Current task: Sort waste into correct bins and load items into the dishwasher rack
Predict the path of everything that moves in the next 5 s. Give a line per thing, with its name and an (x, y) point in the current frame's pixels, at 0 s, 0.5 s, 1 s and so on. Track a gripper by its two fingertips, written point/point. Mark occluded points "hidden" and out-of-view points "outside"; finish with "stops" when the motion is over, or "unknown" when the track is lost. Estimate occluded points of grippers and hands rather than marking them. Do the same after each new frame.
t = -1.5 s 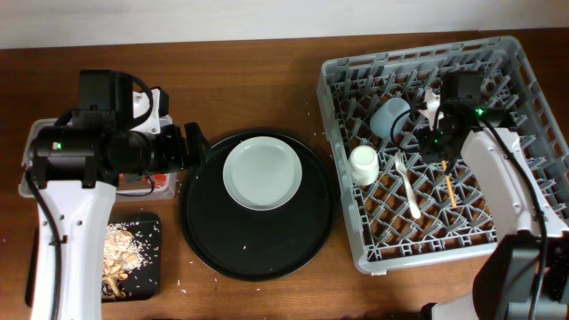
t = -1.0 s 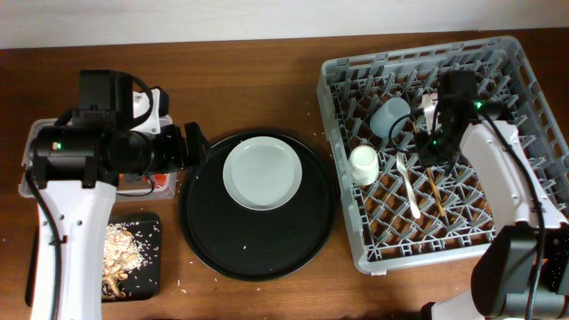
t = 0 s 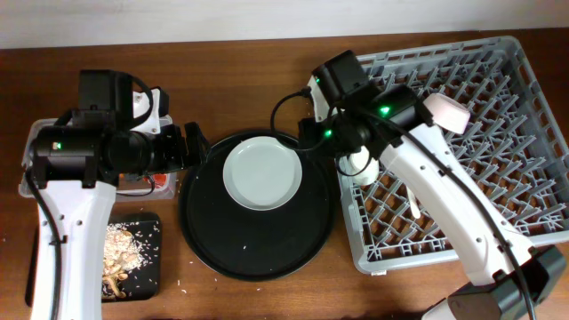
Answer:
pale grey plate: (262, 172) (262, 172) (262, 172) (262, 172) (262, 173) (260, 174) (259, 169) (314, 142) (399, 140) (427, 144) (429, 145)
robot's right gripper: (302, 145)/(311, 144) (296, 150)/(309, 148) (293, 163)/(307, 162) (287, 168)/(301, 167) (291, 168)/(303, 167) (297, 171)/(299, 171) (293, 162)/(293, 162) (358, 118)/(358, 118) (491, 114)/(492, 114) (480, 109)/(481, 109) (475, 109)/(475, 109)

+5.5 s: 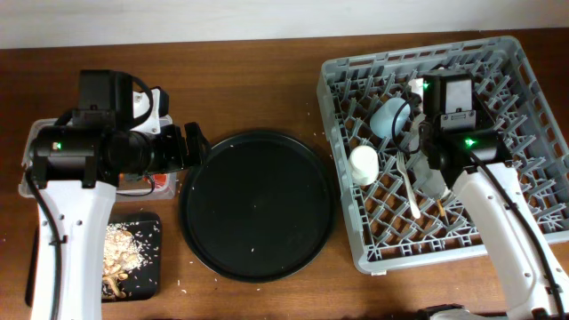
pale grey plate: (433, 158) (447, 171) stops
robot's left gripper: (162, 159)/(208, 147) (162, 159)/(208, 147) (162, 159)/(208, 147) (162, 159)/(208, 147) (162, 159)/(208, 147) (162, 159)/(208, 147) (162, 159)/(208, 147) (162, 159)/(208, 147) (162, 159)/(208, 147) (162, 159)/(208, 147) (131, 218)/(186, 216)
robot's right gripper: (465, 113)/(473, 108) (474, 107)/(514, 101) (418, 129)/(471, 124) (396, 141)/(439, 137) (450, 151)/(517, 143) (438, 199)/(508, 186) (410, 184)/(458, 180) (381, 202)/(427, 186) (395, 195)/(442, 190) stops

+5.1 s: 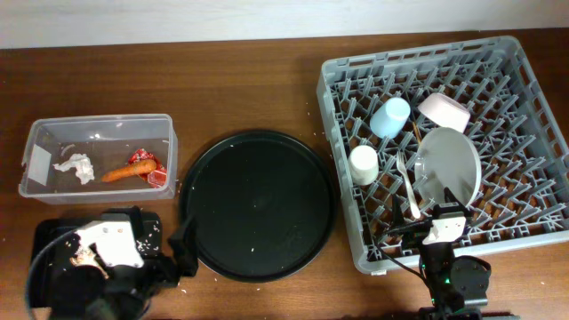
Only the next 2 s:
robot's left gripper: (139, 215)/(191, 215) (157, 189)/(203, 194) (155, 200)/(203, 207) (144, 202)/(194, 205) (144, 202)/(194, 205)

